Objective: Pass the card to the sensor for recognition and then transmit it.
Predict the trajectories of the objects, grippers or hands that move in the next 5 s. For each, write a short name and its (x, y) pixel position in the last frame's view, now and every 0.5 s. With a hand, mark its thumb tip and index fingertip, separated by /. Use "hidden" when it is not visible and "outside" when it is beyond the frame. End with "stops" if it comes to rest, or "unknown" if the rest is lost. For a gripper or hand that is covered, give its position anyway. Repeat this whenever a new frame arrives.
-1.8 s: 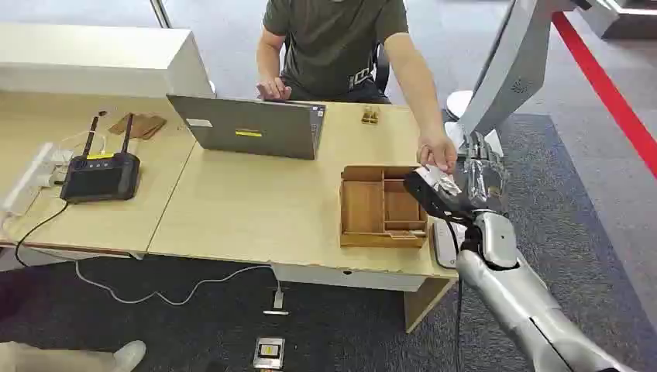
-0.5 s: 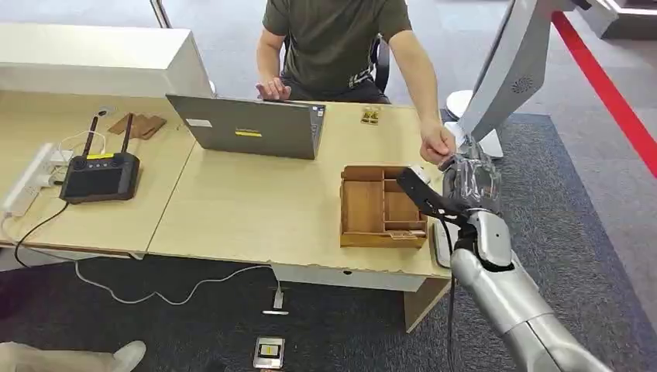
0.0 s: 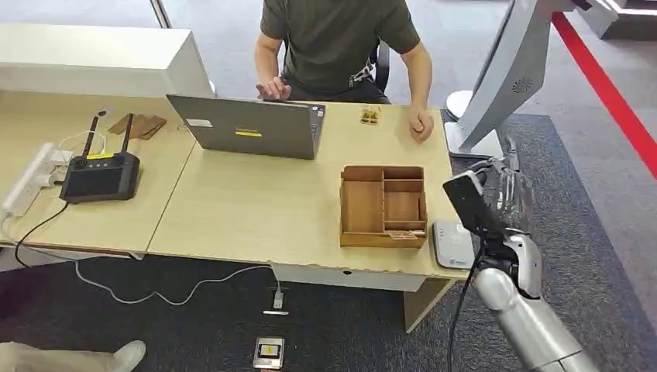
grey ID card: (479, 176) (463, 202) (447, 229) (452, 207) (457, 184) (447, 169) (438, 153) (428, 138) (418, 130) (408, 123) (397, 115)
robot hand: (473, 174)/(476, 165) (457, 203)/(459, 195) (440, 232)/(442, 225) (444, 210)/(446, 202) (448, 187)/(450, 179) (442, 172)/(444, 164) (437, 157)/(438, 149) (431, 142)/(432, 135) (413, 182)/(419, 155) (396, 222)/(406, 176) (378, 262)/(392, 196)
human hand on the right: (420, 129)/(417, 139) (414, 129)/(414, 138) (408, 128)/(412, 137) (407, 128)/(412, 136) (406, 127)/(412, 136) (408, 126)/(410, 137) (410, 124)/(409, 138) (412, 122)/(408, 140) (402, 118)/(403, 134) (392, 114)/(399, 128) (383, 110)/(394, 122)

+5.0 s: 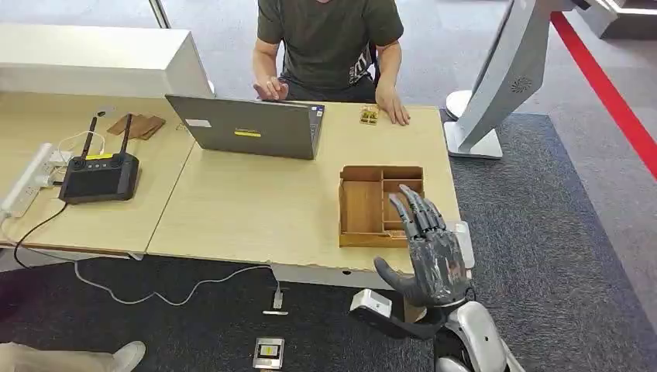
robot hand: (378, 262)/(392, 196) (369, 277)/(379, 216) (388, 266)/(398, 207) (394, 259)/(400, 203) (389, 260)/(388, 206) (395, 256)/(394, 204) (395, 253)/(394, 201) (397, 252)/(396, 200) (397, 252)/(396, 200) (400, 240)/(399, 220) (403, 235)/(403, 224)
human hand on the right: (383, 110)/(394, 122) (353, 112)/(360, 122) stops

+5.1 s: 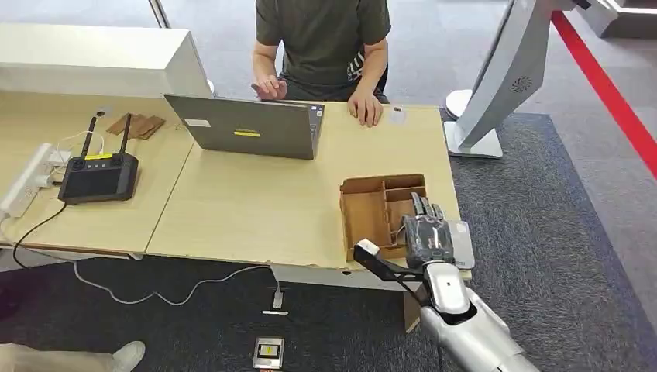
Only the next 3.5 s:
tan patterned card: (402, 232) (402, 205) (392, 187) (381, 183) (373, 161) (365, 124) (355, 105) (343, 113)
robot hand: (403, 234)/(403, 224) (403, 206)/(402, 197) (394, 184)/(392, 176) (384, 176)/(380, 169) (383, 177)/(386, 158) (388, 182)/(401, 139) (436, 207)/(450, 160) (551, 263)/(551, 240)
human hand on the right: (353, 114)/(362, 123) (353, 114)/(362, 123) (351, 106)/(360, 119) (350, 117)/(363, 133) (351, 120)/(363, 135) (353, 108)/(358, 119) (351, 102)/(354, 110) (343, 105)/(350, 109)

